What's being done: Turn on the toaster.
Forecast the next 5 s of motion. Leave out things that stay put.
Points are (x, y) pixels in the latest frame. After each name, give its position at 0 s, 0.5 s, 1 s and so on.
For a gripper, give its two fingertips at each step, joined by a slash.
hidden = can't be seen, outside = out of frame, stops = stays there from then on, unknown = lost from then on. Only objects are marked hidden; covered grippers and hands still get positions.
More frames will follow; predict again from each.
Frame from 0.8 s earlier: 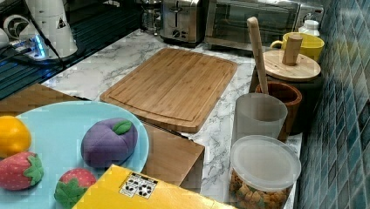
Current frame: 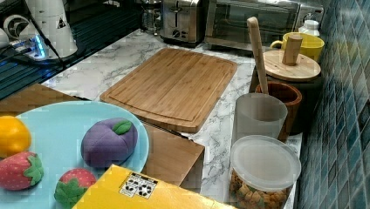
black toaster lever: (176, 10) (176, 10) (176, 10) (176, 10) (176, 10) (176, 10) (176, 10) (176, 10) (176, 10) (176, 14) (175, 19)
robot gripper: outside outside outside outside outside outside outside outside (172, 7)/(176, 8) (172, 12)/(176, 13) (173, 17)/(176, 18)

